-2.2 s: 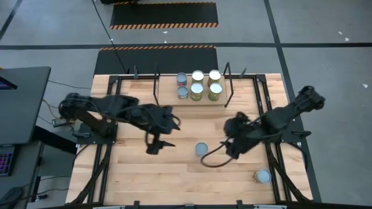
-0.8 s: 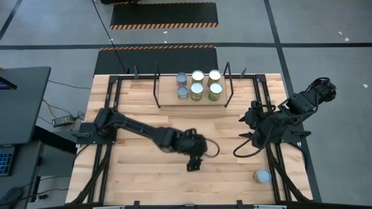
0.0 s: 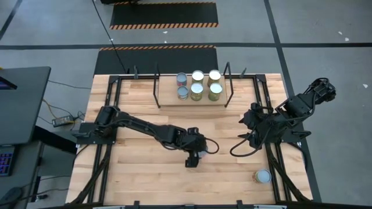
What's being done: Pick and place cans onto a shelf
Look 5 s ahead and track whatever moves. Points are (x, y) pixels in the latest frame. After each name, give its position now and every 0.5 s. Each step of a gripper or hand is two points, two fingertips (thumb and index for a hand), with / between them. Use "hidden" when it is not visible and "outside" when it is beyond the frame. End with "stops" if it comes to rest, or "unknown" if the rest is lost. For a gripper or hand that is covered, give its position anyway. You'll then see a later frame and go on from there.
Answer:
red-labelled can: (201, 150) (201, 150) (201, 149) (190, 116) (171, 72) (169, 70) (169, 73) (169, 76) stops
human hand: outside outside outside outside (150, 201)/(141, 193) (155, 196)/(147, 186) (156, 193)/(149, 183) (157, 191)/(150, 181) (157, 190)/(150, 180) stops
robot's left gripper: (202, 144)/(201, 158) (203, 142)/(203, 156) (203, 140)/(203, 154) (202, 120)/(203, 132) (167, 60)/(170, 70) (170, 65)/(171, 74) (171, 68)/(172, 77) (169, 71)/(170, 79) stops
robot's right gripper: (238, 136)/(240, 123) (237, 137)/(239, 123) (237, 137)/(238, 124) (234, 127)/(236, 113) (207, 105)/(212, 94) (202, 97)/(208, 87) (211, 96)/(217, 86) (214, 98)/(220, 87) stops

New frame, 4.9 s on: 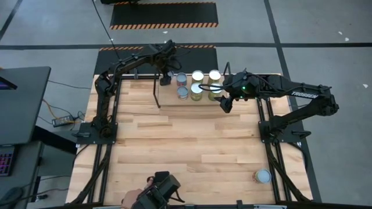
robot's left gripper: (169, 71)/(170, 81) (169, 71)/(170, 82) (170, 68)/(171, 80) (176, 74)/(180, 84) (178, 101)/(179, 115) (171, 130)/(170, 148) (161, 151)/(162, 168) (171, 159)/(174, 176) (162, 146)/(165, 160) (146, 128)/(149, 140) (134, 116)/(138, 128)
robot's right gripper: (215, 98)/(221, 88) (215, 99)/(221, 89) (215, 99)/(221, 89) (222, 105)/(226, 94) (224, 131)/(224, 119) (248, 171)/(252, 159) (270, 189)/(269, 171) (269, 185)/(265, 168) (257, 180)/(253, 168) (208, 153)/(206, 142) (190, 142)/(190, 131)

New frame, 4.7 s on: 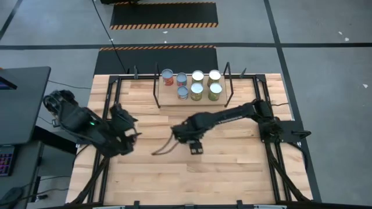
green-labelled can: hidden hidden hidden (186, 139) (186, 139) (186, 139) (186, 139) (186, 139) (186, 139) (186, 139) (180, 119)
robot's left gripper: (139, 122)/(143, 135) (137, 117)/(141, 129) (143, 113)/(149, 126) (165, 126)/(168, 138) (181, 124)/(185, 135) (184, 130)/(186, 141) (191, 133)/(192, 141) (189, 130)/(191, 144) (190, 129)/(191, 143) (189, 130)/(190, 145) (185, 127)/(188, 137)
robot's right gripper: (194, 146)/(194, 135) (188, 142)/(188, 131) (190, 142)/(191, 127) (214, 131)/(218, 116) (225, 126)/(230, 113) (224, 127)/(228, 113) stops

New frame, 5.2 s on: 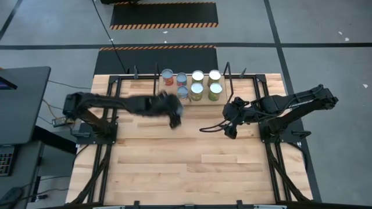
green-labelled can: (177, 111) (171, 88) (169, 91) stops
robot's left gripper: (178, 106)/(183, 116) (167, 83)/(175, 91) (170, 86)/(174, 95) (171, 87)/(174, 97) (171, 85)/(174, 96) (170, 86)/(172, 96) (170, 84)/(174, 95) (170, 83)/(173, 94) (168, 84)/(171, 94) stops
robot's right gripper: (219, 126)/(224, 112) (215, 126)/(221, 113) (216, 128)/(220, 116) (215, 131)/(219, 118) (211, 122)/(215, 111) (209, 117)/(214, 106) stops

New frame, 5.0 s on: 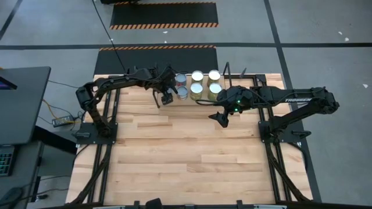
robot's left gripper: (167, 86)/(171, 96) (165, 85)/(170, 96) (166, 82)/(172, 94) (174, 73)/(180, 83) (166, 76)/(167, 79) (159, 94)/(159, 96) (144, 106)/(144, 109) (144, 114)/(144, 117) stops
robot's right gripper: (209, 117)/(213, 105) (209, 117)/(213, 105) (209, 117)/(212, 105) (220, 102)/(222, 88) (233, 106)/(232, 100) (228, 108)/(228, 102) (242, 106)/(243, 100) (233, 118)/(232, 113) stops

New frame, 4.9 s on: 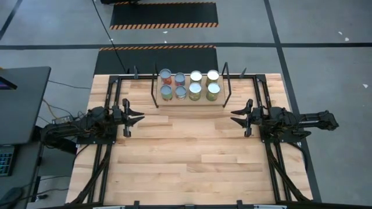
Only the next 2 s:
human hand: outside (12, 206)/(7, 196) (24, 203)/(20, 194) (22, 205)/(15, 195) (22, 206)/(16, 195)

